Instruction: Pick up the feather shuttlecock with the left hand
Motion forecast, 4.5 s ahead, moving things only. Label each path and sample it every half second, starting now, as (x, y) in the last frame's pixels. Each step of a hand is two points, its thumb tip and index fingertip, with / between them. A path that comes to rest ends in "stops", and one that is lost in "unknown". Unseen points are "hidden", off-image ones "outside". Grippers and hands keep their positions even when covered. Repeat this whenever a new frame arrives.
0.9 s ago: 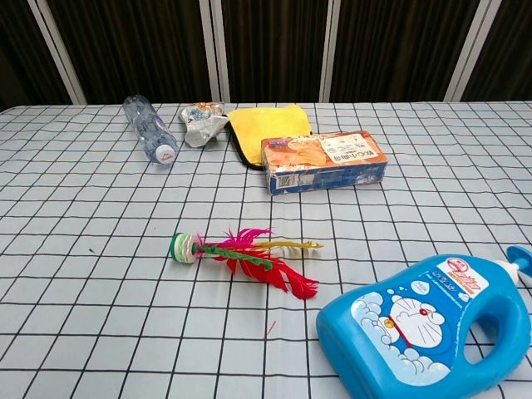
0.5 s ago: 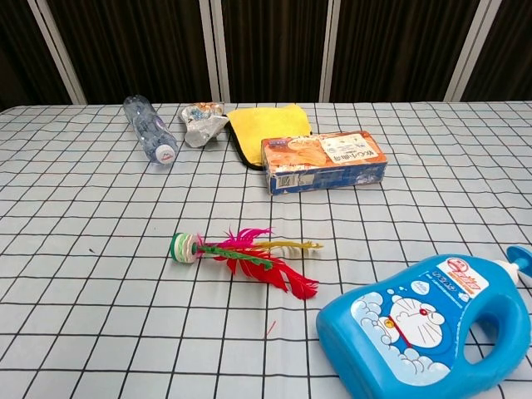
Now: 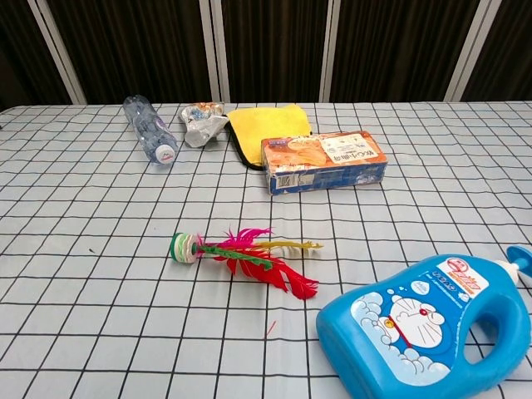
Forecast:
feather shuttlecock: (241, 257) (241, 257) (241, 257) (241, 257) (241, 257) (239, 257) (222, 239) (167, 200) (149, 209) (139, 214)
left robot hand: outside (134, 266)/(174, 224) (236, 272)/(256, 248) (269, 272)/(278, 258) (263, 268)/(267, 263) (253, 254)/(256, 249) (208, 215)/(210, 209) (127, 177)/(133, 157) (68, 181)/(90, 96) (32, 184)/(64, 59)

